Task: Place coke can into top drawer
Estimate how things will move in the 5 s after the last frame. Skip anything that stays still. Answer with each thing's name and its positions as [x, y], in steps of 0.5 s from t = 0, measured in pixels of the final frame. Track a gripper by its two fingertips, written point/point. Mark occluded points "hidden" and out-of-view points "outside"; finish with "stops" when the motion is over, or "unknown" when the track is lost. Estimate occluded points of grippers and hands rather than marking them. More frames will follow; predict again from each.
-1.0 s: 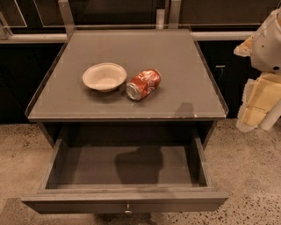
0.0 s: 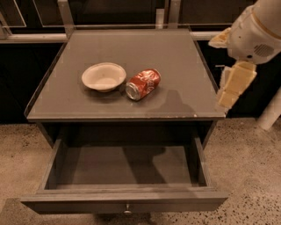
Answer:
red coke can: [144, 84] [144, 84] [144, 84] [144, 84] [144, 84] [144, 85] [145, 87] [145, 86] [143, 85] [154, 88] [165, 102]
robot gripper: [220, 110]/[209, 44] [206, 104]/[194, 43] [192, 99]/[179, 43] [176, 97]/[162, 46] [156, 101]/[139, 57] [148, 106]/[130, 65] [142, 105]/[130, 74] [140, 102]/[131, 79] [137, 100]/[129, 78] [145, 104]/[138, 79] [153, 119]/[148, 90]

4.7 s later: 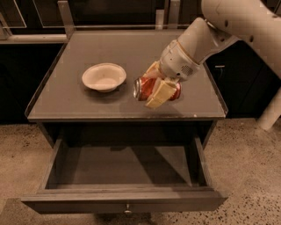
red coke can: [157, 89] [169, 108] [181, 131] [189, 149] [185, 155] [178, 163] [174, 164] [174, 164] [168, 169] [161, 174] [158, 174]
robot gripper: [148, 106]/[141, 79] [155, 125]/[152, 96] [165, 147]/[165, 118] [173, 163]/[175, 134] [169, 168]/[173, 141] [163, 173]/[169, 149] [160, 174]/[167, 151] [160, 174]/[167, 151] [158, 179]/[169, 149] [154, 183]/[172, 145] [150, 182]/[176, 140]

